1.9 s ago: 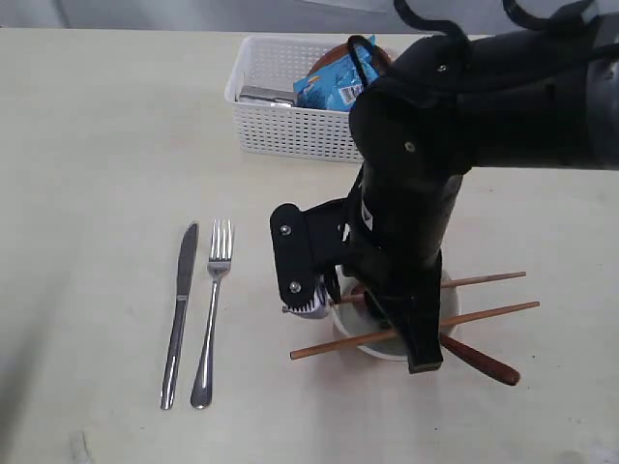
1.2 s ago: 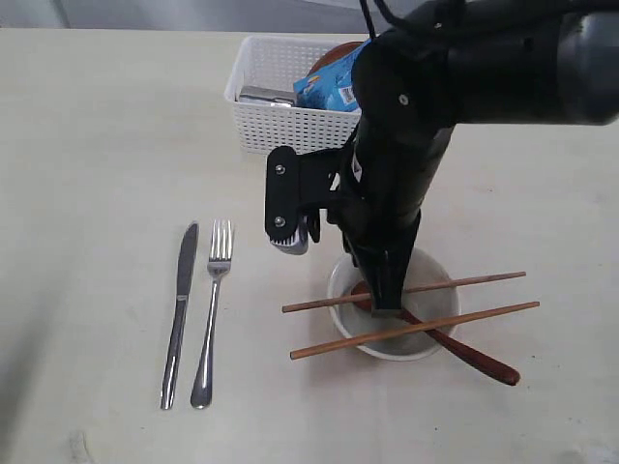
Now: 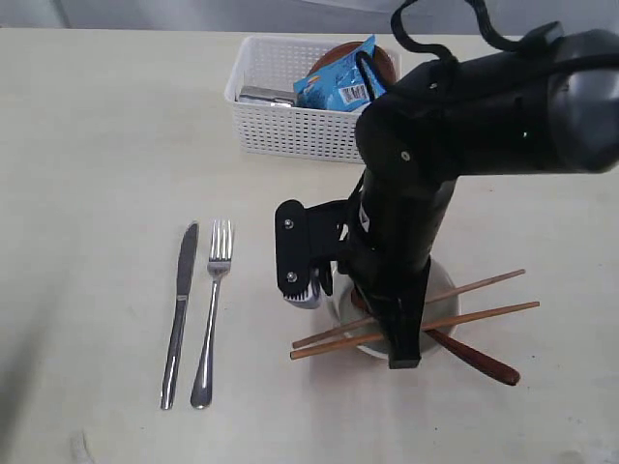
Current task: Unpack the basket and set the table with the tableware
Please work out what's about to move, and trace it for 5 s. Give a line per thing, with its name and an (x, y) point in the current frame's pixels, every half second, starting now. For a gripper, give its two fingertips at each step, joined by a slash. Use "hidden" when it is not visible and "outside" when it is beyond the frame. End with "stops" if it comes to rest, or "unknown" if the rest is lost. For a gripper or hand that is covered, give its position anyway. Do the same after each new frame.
brown round plate: (352, 78) (352, 78) (352, 78) (352, 78) (352, 78) (352, 78) (352, 78) (357, 78) (362, 77) (349, 80) (371, 54)
white plastic basket: (313, 99) (313, 99) (313, 99) (313, 99) (313, 99) (313, 99) (313, 99) (321, 98) (327, 97) (315, 100) (312, 101)
robot's right gripper: (375, 309)/(375, 308) (370, 277)/(370, 277) (447, 171)/(448, 170) (459, 242)/(459, 241) (481, 288)/(481, 288) (494, 229)/(495, 228) (384, 46)/(412, 47) (362, 58)/(387, 58) (380, 67)/(412, 59) (380, 77)/(385, 75) (389, 25)/(394, 24)

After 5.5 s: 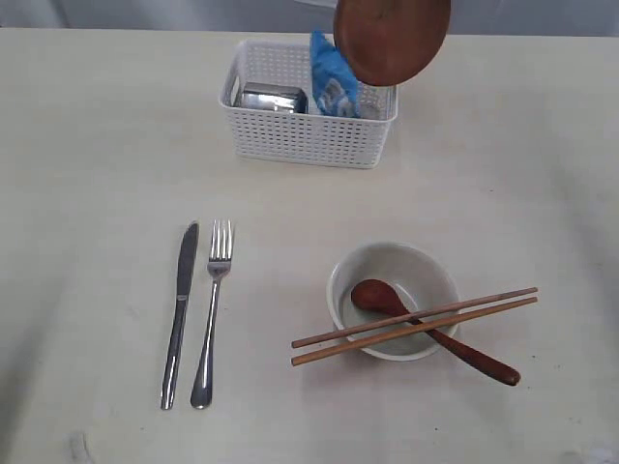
brown round plate: (392, 29) (440, 53) (464, 106) (459, 149) (402, 161) (379, 160) (381, 164) stops
blue chip bag: (334, 83) (326, 89) (326, 89) (322, 89) (291, 88) (275, 87) (275, 87) (276, 89) (277, 89) (302, 43) (436, 95)
white plastic basket: (309, 102) (309, 102) (309, 102) (306, 102) (276, 100) (260, 97) stops
steel cup: (273, 102) (271, 96) (271, 96) (267, 95) (241, 89) (227, 84) (227, 84) (227, 84) (223, 84) stops
robot's right gripper: outside outside outside (509, 145)/(514, 147) (444, 166)/(449, 167) (426, 151)/(434, 153) (401, 65)/(438, 76) (248, 75)/(301, 71) (267, 105)/(291, 102) (298, 41)/(305, 39) (437, 87)/(445, 86)

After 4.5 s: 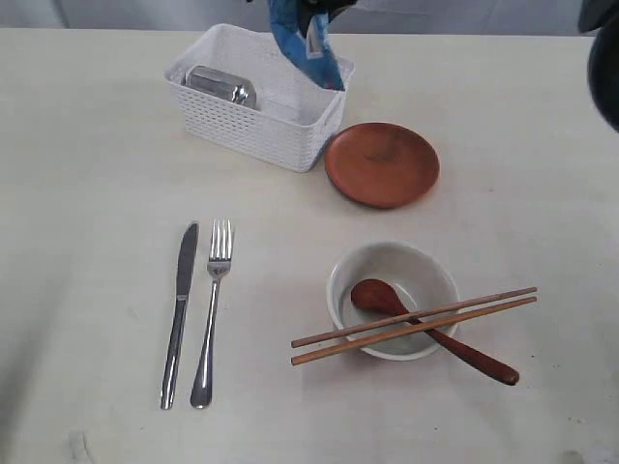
blue chip bag: (305, 39) (445, 99) (423, 108) (403, 136) (390, 154) (387, 160) stops
robot's right gripper: (304, 35)/(312, 33) (440, 97)/(448, 95) (424, 115)/(431, 113) (383, 142)/(424, 135) (356, 115)/(397, 113) (372, 163)/(372, 163) (395, 62)/(395, 62) (548, 43)/(548, 43) outside outside outside

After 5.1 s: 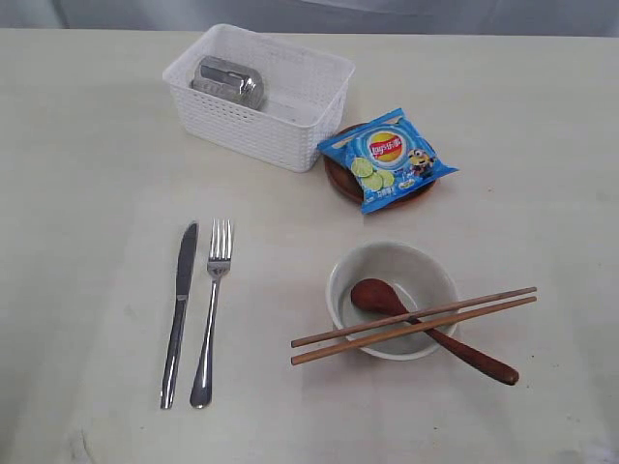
robot's left gripper: outside outside outside outside outside outside outside (191, 40)/(222, 46) (228, 45)/(278, 63) (271, 45)/(289, 92) (246, 30)/(236, 82)

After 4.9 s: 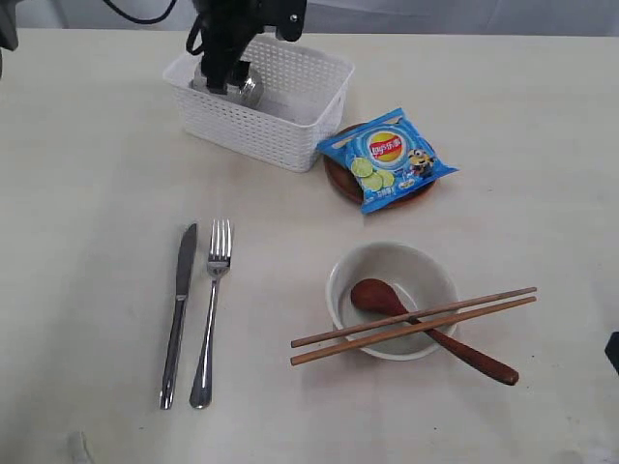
white plastic basket: (260, 97) (250, 101) (250, 101) (247, 95) (247, 91) (250, 92) (256, 94) (270, 101) (269, 98) (266, 93) (266, 92)
steel cup: (228, 82) (220, 86) (218, 86) (222, 65) (233, 64) (262, 85) (289, 106) (301, 107) (285, 94) (280, 86) (273, 85)
robot's left gripper: (258, 32)/(247, 85) (242, 67)/(228, 113) (243, 77)/(230, 117) (238, 51)/(226, 93) outside/(214, 28) (249, 43)/(250, 48) (282, 77)/(311, 104) (318, 88)/(320, 137) (254, 98)/(254, 98) (242, 49)/(260, 89) (288, 48)/(321, 77)

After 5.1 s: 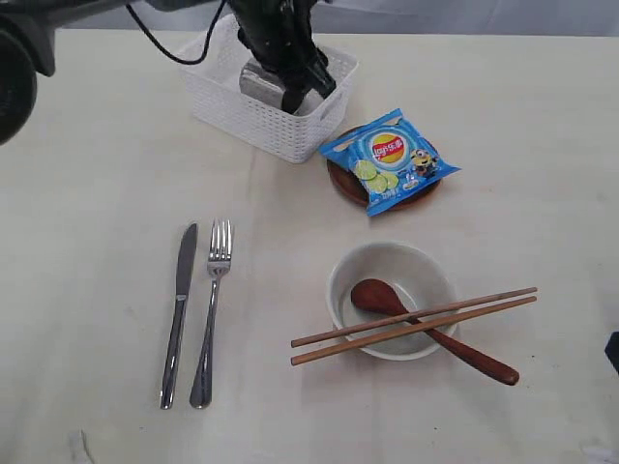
white plastic basket: (266, 92) (265, 91) (262, 90) (262, 90) (261, 88) (246, 70) (244, 82) (243, 85) (242, 85) (239, 79) (235, 70)
steel cup: (272, 85) (269, 83) (263, 79) (263, 78) (262, 77) (244, 63) (244, 76) (239, 79) (232, 79) (236, 74) (238, 64)
robot's left gripper: (282, 58)/(313, 90) (268, 66)/(295, 91) (272, 68)/(272, 68) (273, 55)/(297, 75) (263, 55)/(289, 82) (241, 36)/(264, 66) (266, 99)/(267, 99) (251, 57)/(273, 78) (213, 54)/(247, 89) (223, 50)/(256, 85) (248, 57)/(248, 57)

